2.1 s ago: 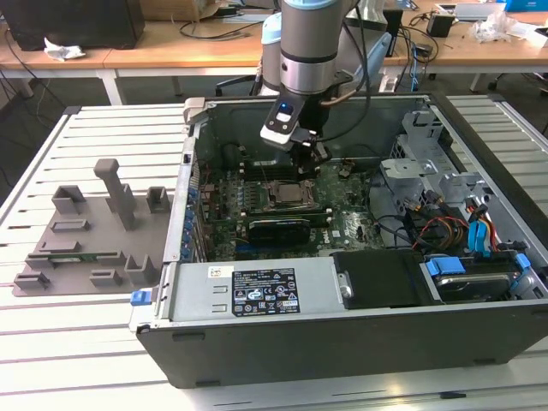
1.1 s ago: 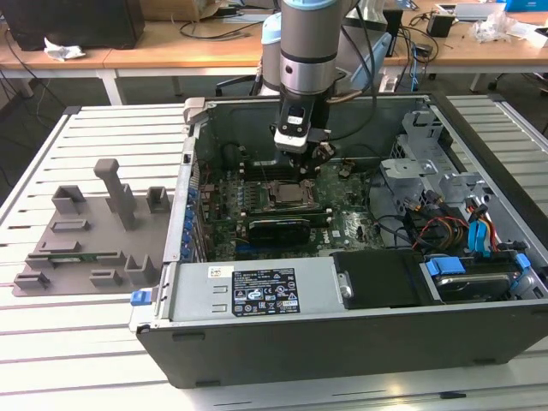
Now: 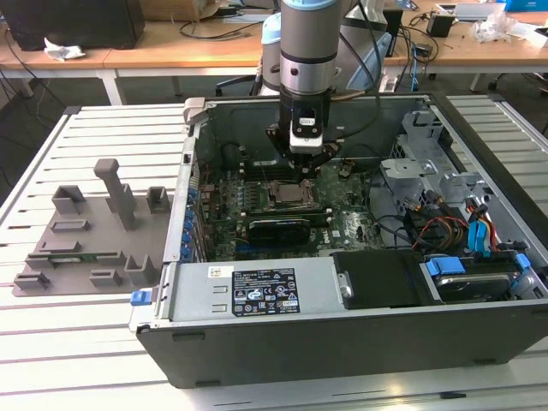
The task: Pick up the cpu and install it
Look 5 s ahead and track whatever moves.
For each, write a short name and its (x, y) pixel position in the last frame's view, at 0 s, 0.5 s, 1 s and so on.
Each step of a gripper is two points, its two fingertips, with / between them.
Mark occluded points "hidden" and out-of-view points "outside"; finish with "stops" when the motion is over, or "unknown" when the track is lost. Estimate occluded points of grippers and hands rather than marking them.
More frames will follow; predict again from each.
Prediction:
gripper: (300, 183)/(300, 183) (300, 183)/(300, 183) (300, 183)/(300, 183) (300, 184)/(300, 184) (300, 184)/(300, 184) (300, 184)/(300, 184) (300, 185)/(300, 185) (294, 188)/(293, 188) (285, 191)/(285, 191) (279, 194)/(278, 194) (275, 197)/(275, 197)

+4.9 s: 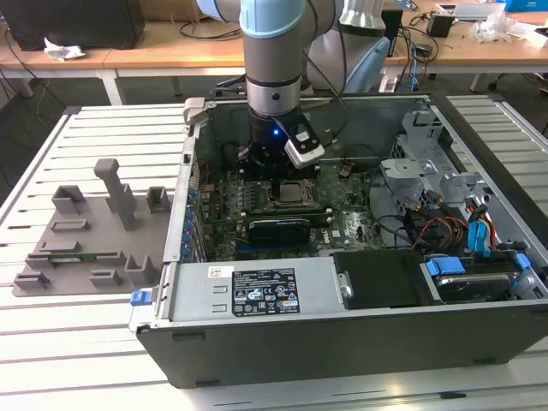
gripper: (276, 196)/(275, 196) (275, 198)/(275, 198) (275, 198)/(275, 198) (275, 198)/(275, 198) (274, 198)/(274, 198) (274, 197)/(273, 197) (274, 191)/(273, 191) (277, 190)/(276, 190) (291, 189)/(291, 189) (292, 186)/(292, 186) (292, 182)/(292, 182)

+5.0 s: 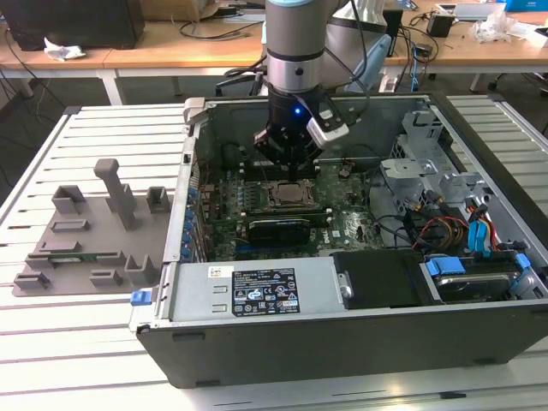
gripper: (292, 182)/(292, 182) (292, 182)/(292, 182) (292, 182)/(292, 182) (292, 181)/(292, 181) (292, 180)/(292, 181) (291, 180)/(291, 180) (286, 181)/(286, 181) (280, 181)/(280, 181) (274, 181)/(273, 181) (269, 181)/(268, 181) (262, 182)/(261, 182)

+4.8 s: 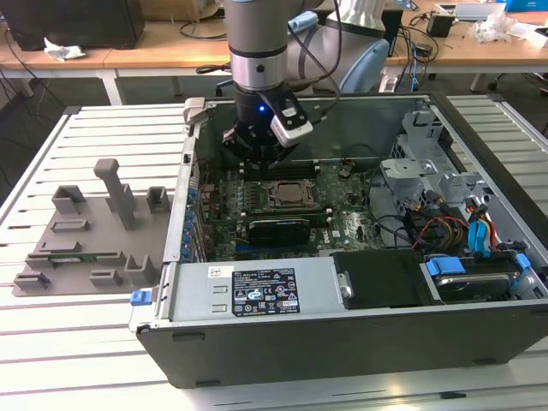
thin metal CPU socket lever: (265, 175) (265, 175) (266, 175) (271, 174) (275, 174) (279, 173) (283, 173) stops
gripper: (264, 182)/(264, 182) (258, 182)/(258, 182) (253, 178)/(253, 178) (252, 172)/(251, 172) (251, 167)/(251, 167) (261, 167)/(261, 167) (272, 167)/(271, 167) (273, 167)/(273, 167) (277, 168)/(277, 168) (281, 170)/(281, 170) (283, 172)/(283, 172)

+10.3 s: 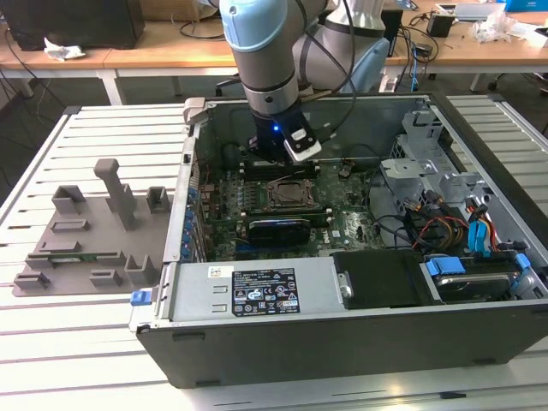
gripper: (291, 174)/(291, 174) (290, 175)/(289, 175) (290, 177)/(290, 177) (290, 179)/(290, 179) (291, 181)/(291, 181) (291, 181)/(291, 181) (291, 181)/(291, 181) (291, 180)/(291, 180) (291, 177)/(291, 177) (292, 179)/(291, 179) (291, 188)/(290, 188)

